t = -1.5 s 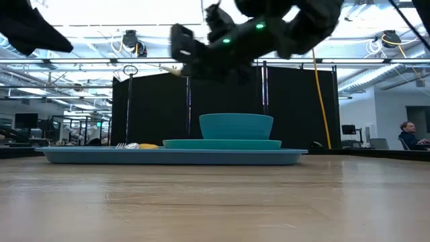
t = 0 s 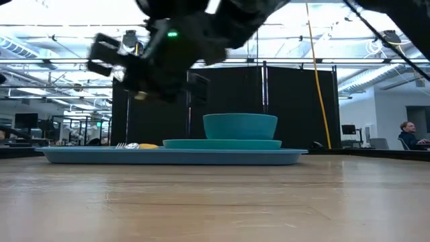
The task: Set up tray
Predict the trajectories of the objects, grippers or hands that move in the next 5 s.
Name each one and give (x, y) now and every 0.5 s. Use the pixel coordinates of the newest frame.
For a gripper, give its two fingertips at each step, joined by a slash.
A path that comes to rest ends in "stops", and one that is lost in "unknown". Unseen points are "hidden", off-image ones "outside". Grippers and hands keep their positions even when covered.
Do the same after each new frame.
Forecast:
cream-handled knife: (140, 95) (133, 106) (126, 116) (128, 122) (129, 126) (128, 128) (127, 130) (125, 132) (130, 127) (131, 120) (128, 114)
robot's left gripper: (1, 83)/outside outside outside outside outside outside outside stops
robot's right gripper: (140, 96)/(146, 99) (128, 112)/(134, 115) (125, 112)/(131, 115) (126, 119)/(133, 123) (127, 122)/(134, 126) (127, 122)/(134, 126) (127, 122)/(134, 126) (125, 121)/(134, 126) (136, 110)/(142, 113) (137, 111)/(143, 114) (128, 107)/(135, 109)

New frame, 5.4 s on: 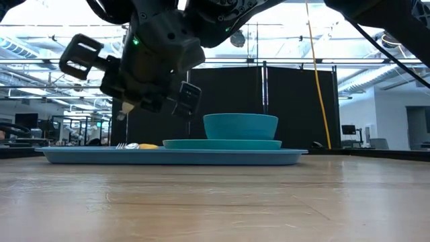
robot's right gripper: (129, 98)/(136, 101) (128, 98)/(140, 104) (80, 61)/(93, 65) (109, 70)/(117, 76) (137, 94)/(143, 99) (135, 117)/(140, 121) (132, 134)/(138, 135) (177, 156)/(179, 156) (223, 144)/(225, 142) (244, 158)/(247, 151) (256, 154)/(257, 144)

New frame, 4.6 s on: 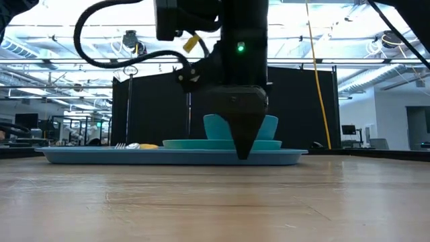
blue tray: (171, 155) (171, 155) (171, 155) (180, 155) (196, 156) (212, 159) (223, 163) (233, 166) (242, 166) stops
teal bowl: (241, 127) (241, 127) (241, 127) (246, 127) (259, 127) (282, 124) (311, 120) (340, 116) (351, 116) (366, 113) (365, 113)
green plate: (222, 145) (222, 145) (222, 145) (228, 145) (242, 145) (262, 145) (287, 145) (312, 145) (321, 145) (333, 145) (333, 145)
yellow-handled fork: (127, 146) (127, 146) (127, 146) (135, 146) (146, 147) (151, 147) (153, 148) (154, 149) (157, 149) stops
yellow-handled spoon: (142, 146) (142, 146) (142, 146) (150, 146) (161, 147) (169, 147) (173, 148) (177, 148) (181, 149) stops
robot's right gripper: (246, 157)/(248, 149) (255, 158)/(256, 148) (260, 170)/(261, 163) (261, 168)/(261, 166) (280, 170)/(279, 168) (312, 174)/(310, 172) (383, 182)/(379, 178) outside/(423, 176) outside outside (259, 40)/(263, 45)

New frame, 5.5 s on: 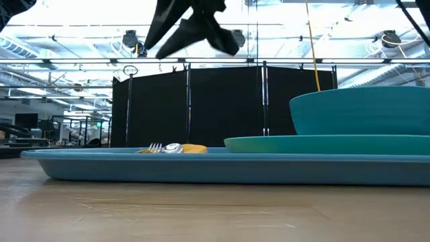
yellow-handled fork: (159, 149) (159, 149) (159, 149) (159, 149) (158, 149) (152, 149) (146, 149) stops
yellow-handled spoon: (184, 149) (184, 149) (184, 149) (184, 149) (182, 149) (173, 149) (167, 149) (168, 149) (173, 149) stops
cream-handled knife: hidden hidden hidden hidden hidden hidden hidden hidden (235, 150) (199, 136) (163, 121)
robot's right gripper: (146, 48)/(155, 56) (155, 109)/(169, 118) (181, 128)/(192, 133) (192, 150)/(203, 153) (198, 163)/(210, 164) (193, 163)/(201, 164) (194, 166)/(196, 167) (189, 161)/(192, 162) (189, 161)/(192, 162) (176, 132)/(179, 134) (145, 116)/(148, 118)

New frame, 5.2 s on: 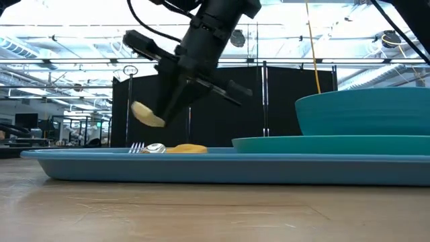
yellow-handled spoon: (175, 149) (170, 149) (166, 149) (163, 149) stops
cream-handled knife: (149, 116) (149, 130) (149, 145) hidden hidden hidden hidden hidden hidden hidden hidden
robot's right gripper: (156, 123)/(159, 125) (169, 160)/(172, 162) (155, 156)/(166, 163) (142, 100)/(152, 109) (114, 59)/(121, 68) (135, 93)/(137, 95) (155, 112)/(158, 115) (154, 128)/(162, 136) (149, 129)/(156, 136) (149, 137)/(156, 143) (143, 139)/(150, 145)

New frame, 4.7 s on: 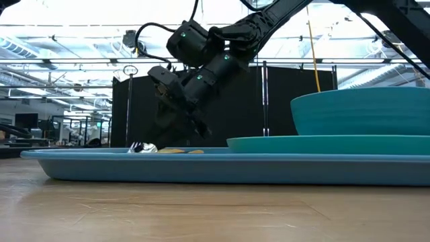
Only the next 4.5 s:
yellow-handled spoon: (160, 149) (160, 149) (159, 150) (154, 147) (152, 146) (154, 147) (157, 148) (156, 148) (150, 147) (149, 147)
robot's right gripper: (145, 140)/(152, 146) (142, 138)/(150, 145) (139, 154)/(144, 159) (139, 146)/(140, 147) (144, 148)/(145, 149) (146, 149)/(146, 149) (148, 149)/(148, 149) (147, 149)/(148, 150) (136, 139)/(140, 142) (142, 138)/(145, 140)

